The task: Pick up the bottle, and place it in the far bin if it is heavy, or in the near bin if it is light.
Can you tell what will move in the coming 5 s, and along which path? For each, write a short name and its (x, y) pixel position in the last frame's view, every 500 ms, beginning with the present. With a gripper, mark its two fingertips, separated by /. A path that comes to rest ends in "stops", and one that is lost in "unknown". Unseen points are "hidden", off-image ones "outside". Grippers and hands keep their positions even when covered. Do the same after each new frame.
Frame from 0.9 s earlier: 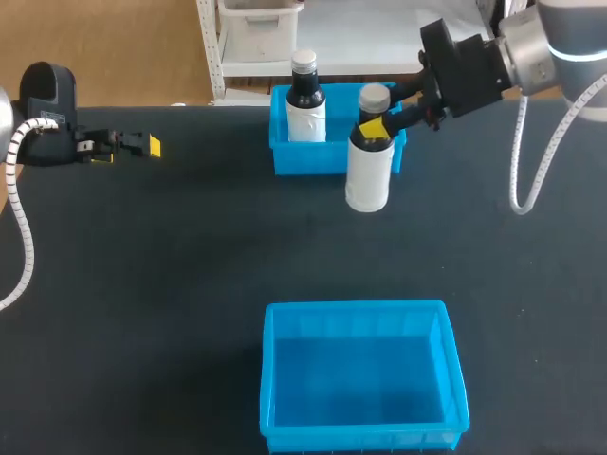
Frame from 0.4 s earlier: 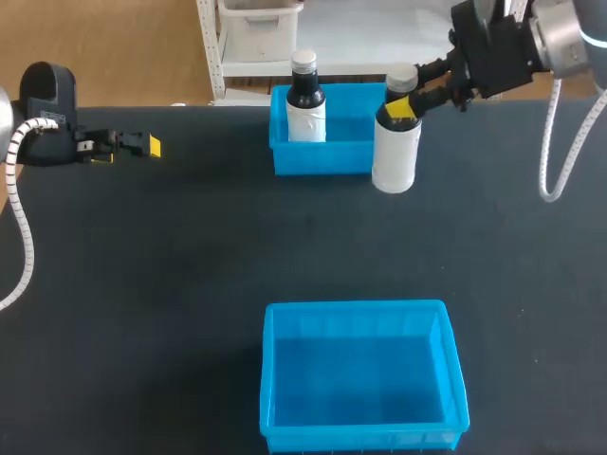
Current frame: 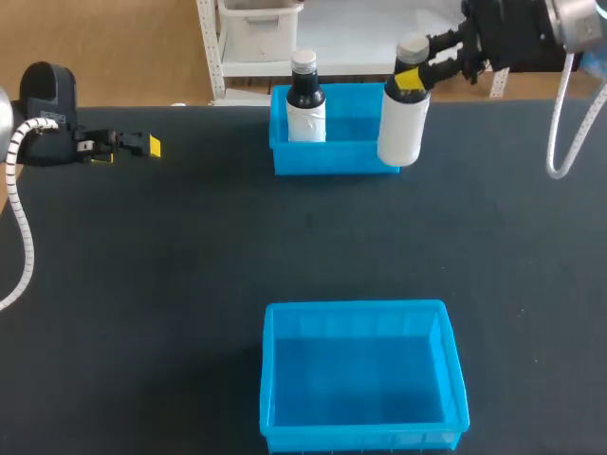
dark bottle with white label: (405, 103) (397, 66) (378, 63) (370, 69) (367, 80) (365, 91) (365, 100) (364, 105) stops
robot's right gripper: (398, 82)/(400, 64) (391, 42)/(395, 24) (370, 41)/(373, 24) (361, 47)/(365, 32) (355, 59)/(359, 46) (356, 68)/(360, 55) (355, 75)/(360, 62) (355, 81)/(359, 68) (355, 84)/(359, 70) (355, 87)/(360, 73) (355, 93)/(364, 65)

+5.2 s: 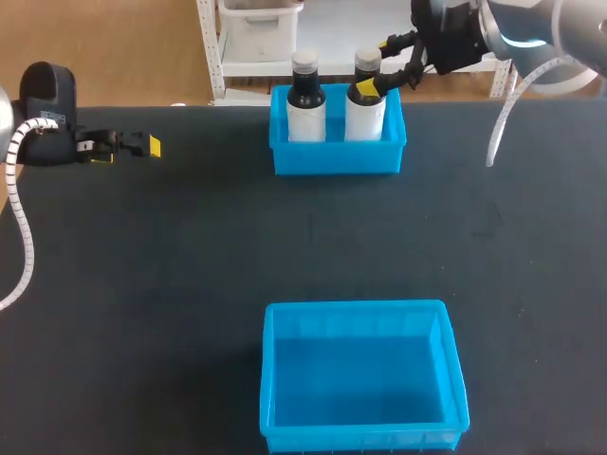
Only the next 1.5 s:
robot's right gripper: (360, 89)/(371, 58) (398, 80)/(410, 50) (425, 86)/(440, 59) (427, 84)/(443, 60)

